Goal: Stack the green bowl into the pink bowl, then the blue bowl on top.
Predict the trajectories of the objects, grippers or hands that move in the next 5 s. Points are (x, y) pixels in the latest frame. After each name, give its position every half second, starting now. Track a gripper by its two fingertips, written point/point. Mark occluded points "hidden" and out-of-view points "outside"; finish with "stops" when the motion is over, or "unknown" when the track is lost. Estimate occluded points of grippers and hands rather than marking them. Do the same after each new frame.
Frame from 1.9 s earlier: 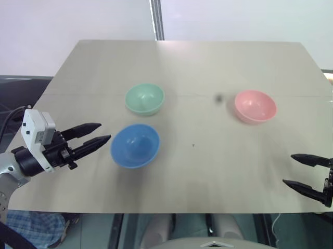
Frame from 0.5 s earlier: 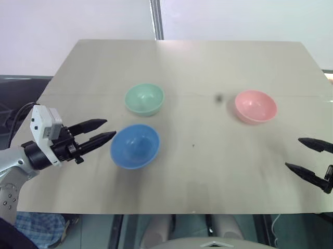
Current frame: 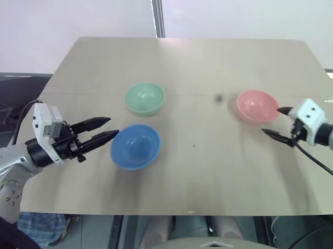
pink bowl: (257, 107) (253, 106) (262, 104) (231, 123) (208, 139) (209, 137) (209, 137) (210, 137) (210, 137) (209, 137) (207, 136)
left gripper: (111, 119)/(120, 130) (118, 117)/(124, 130) (118, 117)/(124, 131) (119, 115)/(125, 129) (120, 113)/(126, 127) (120, 113)/(127, 127) (119, 114)/(125, 128) (111, 110)/(118, 122) (110, 99)/(119, 110) (127, 99)/(130, 111) (139, 109)/(140, 117)
right gripper: (276, 109)/(261, 129) (260, 113)/(250, 130) (256, 117)/(252, 122) (229, 130)/(231, 143) (209, 140)/(214, 160) (242, 129)/(244, 153) (284, 117)/(284, 136) (284, 106)/(280, 130) (284, 105)/(278, 130) stops

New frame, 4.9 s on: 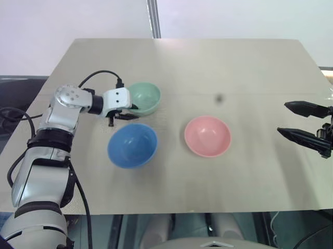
green bowl: (141, 99) (137, 96) (173, 104) (200, 115) (203, 126) (206, 132) (207, 133) stops
blue bowl: (133, 145) (133, 145) (133, 145) (133, 145) (134, 144) (133, 145) (133, 145) (130, 144) (128, 144) (130, 142) (134, 134)
left gripper: (138, 108)/(139, 117) (139, 111)/(140, 114) (164, 122)/(163, 125) (183, 135)/(180, 138) (189, 134)/(182, 142) (188, 125)/(178, 139) (152, 136)/(144, 152) (125, 155)/(119, 170) (124, 161)/(119, 177) (129, 158)/(126, 170) (132, 150)/(134, 157)
right gripper: (284, 104)/(277, 129) (285, 103)/(277, 128) (284, 104)/(276, 128) (284, 104)/(275, 128) (286, 104)/(276, 129) (286, 105)/(276, 130) (286, 110)/(278, 135) (277, 123)/(279, 157) (267, 132)/(276, 173) (267, 131)/(274, 170) (268, 130)/(273, 168)

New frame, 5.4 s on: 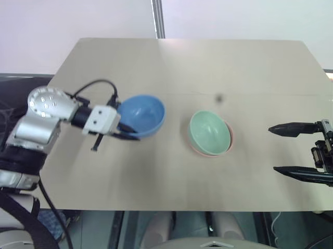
blue bowl: (140, 116) (173, 101) (195, 101) (186, 107) (177, 112) (178, 110) (177, 108) (191, 96) (216, 88) (212, 117) (210, 130)
left gripper: (137, 132)/(140, 140) (169, 122)/(171, 129) (191, 121)/(190, 130) (186, 118)/(179, 134) (181, 114)/(169, 138) (174, 121)/(164, 137) (169, 124)/(167, 128) (181, 117)/(180, 120) (202, 114)/(200, 117) (202, 129)/(195, 138) (193, 110)/(183, 129)
right gripper: (268, 129)/(273, 168) (268, 127)/(271, 164) (268, 126)/(269, 162) (268, 125)/(269, 160) (268, 124)/(269, 159) (268, 122)/(268, 158) (268, 122)/(268, 157) (268, 121)/(268, 156) (269, 122)/(268, 156) (269, 122)/(267, 156) (273, 122)/(271, 156)

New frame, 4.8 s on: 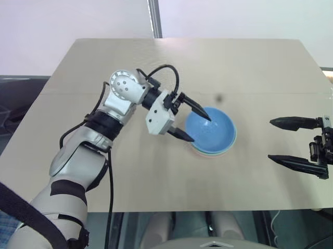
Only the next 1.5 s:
left gripper: (211, 121)/(195, 141) (158, 88)/(160, 106) (127, 129)/(133, 145) (128, 127)/(134, 145)
right gripper: (270, 121)/(267, 156) (280, 125)/(278, 157) (281, 128)/(277, 157) (291, 135)/(283, 159)

